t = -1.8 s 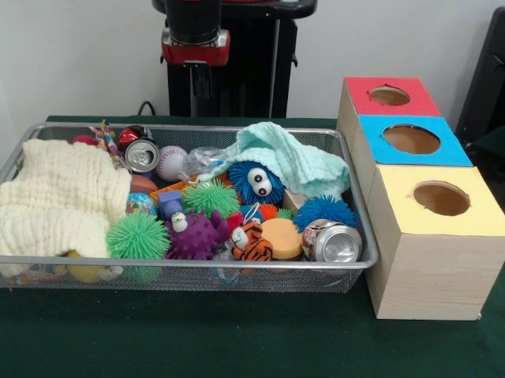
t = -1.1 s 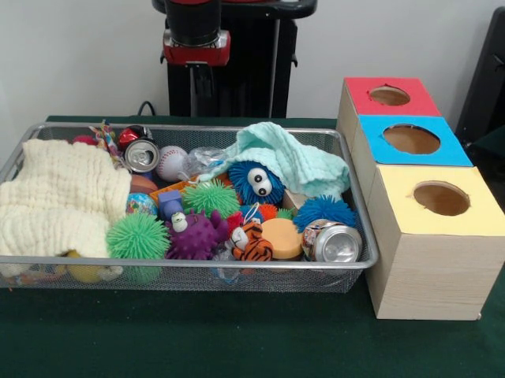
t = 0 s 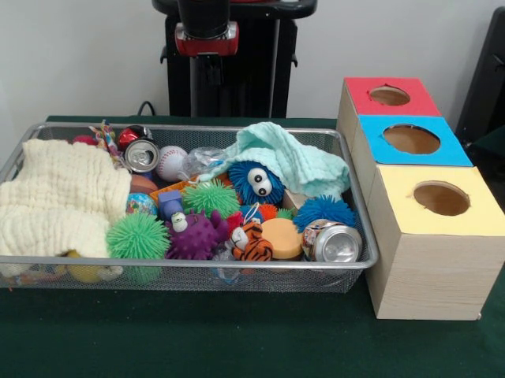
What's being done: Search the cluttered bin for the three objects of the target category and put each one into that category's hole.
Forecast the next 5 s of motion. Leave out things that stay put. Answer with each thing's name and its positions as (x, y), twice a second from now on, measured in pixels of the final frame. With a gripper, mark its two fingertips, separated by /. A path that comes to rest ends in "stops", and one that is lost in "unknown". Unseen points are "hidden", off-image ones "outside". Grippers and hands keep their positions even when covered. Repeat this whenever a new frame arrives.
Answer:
gripper: (212, 82)/(212, 82) (208, 82)/(208, 82) (202, 79)/(202, 79) (194, 80)/(194, 80) (186, 102)/(186, 102) (189, 121)/(189, 121) (193, 129)/(193, 129) (195, 130)/(195, 130) (195, 131)/(195, 131) (186, 131)/(186, 131) (182, 131)/(182, 131)

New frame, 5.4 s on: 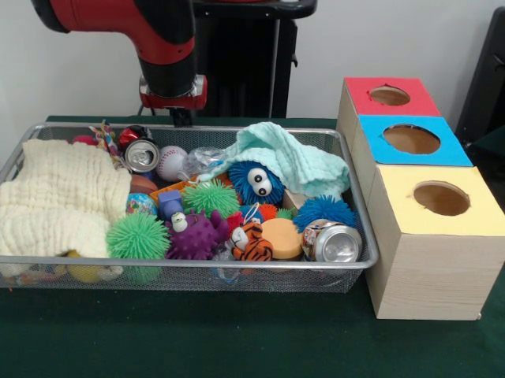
gripper: (181, 130)/(181, 130) (180, 128)/(180, 128) (178, 126)/(178, 126) (176, 123)/(176, 123) (173, 125)/(173, 125) (162, 143)/(162, 143) (154, 170)/(154, 170) (163, 184)/(163, 184) (174, 188)/(174, 188) (170, 191)/(170, 191) (150, 181)/(150, 181)

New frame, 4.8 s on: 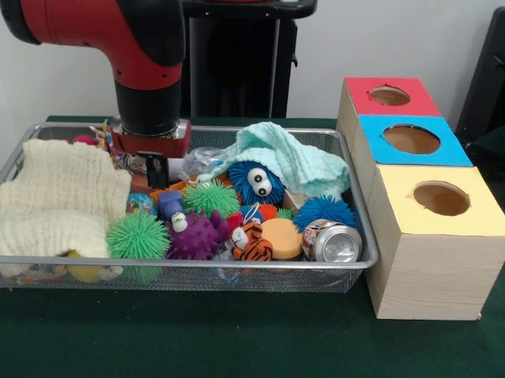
gripper: (155, 188)/(155, 188) (156, 163)/(156, 163) (167, 155)/(167, 155) (169, 154)/(169, 154) (173, 163)/(173, 163) (173, 171)/(173, 171) (173, 172)/(173, 172) (173, 172)/(173, 172) (180, 172)/(165, 172) (185, 173)/(160, 171) (183, 171)/(158, 170)

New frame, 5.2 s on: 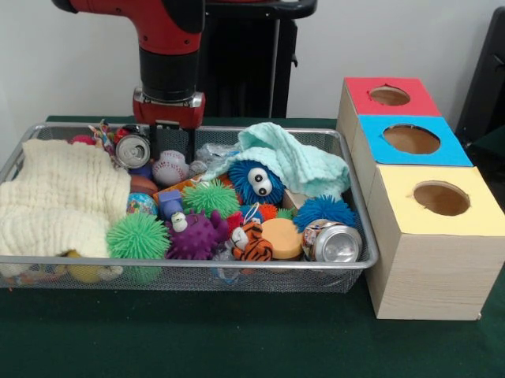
gripper: (182, 162)/(156, 160) (175, 130)/(150, 127) (173, 127)/(147, 124) (176, 129)/(151, 127) (178, 131)/(153, 129) (194, 137)/(170, 135) (199, 142)/(176, 141) (197, 142)/(174, 141) (192, 144)/(169, 140) (180, 151)/(159, 145) (175, 152)/(155, 145)

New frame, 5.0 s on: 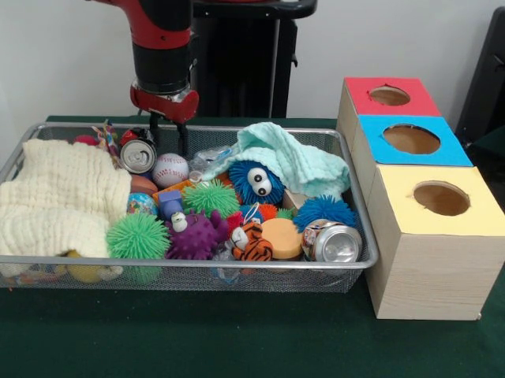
gripper: (175, 152)/(155, 145) (174, 152)/(155, 145) (178, 142)/(159, 134) (183, 127)/(164, 118) (183, 127)/(164, 118) (185, 125)/(166, 116) (208, 126)/(189, 117) (214, 137)/(194, 128) (198, 148)/(178, 137) (185, 148)/(165, 137) (186, 154)/(164, 142)

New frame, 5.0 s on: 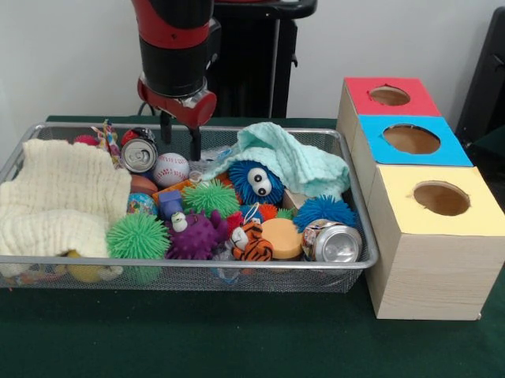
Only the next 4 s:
gripper: (186, 155)/(165, 143) (194, 163)/(173, 151) (202, 168)/(180, 156) (204, 174)/(184, 162) (199, 186)/(178, 173) (196, 191)/(176, 178) (196, 191)/(176, 178) (195, 189)/(175, 176) (183, 195)/(164, 182)

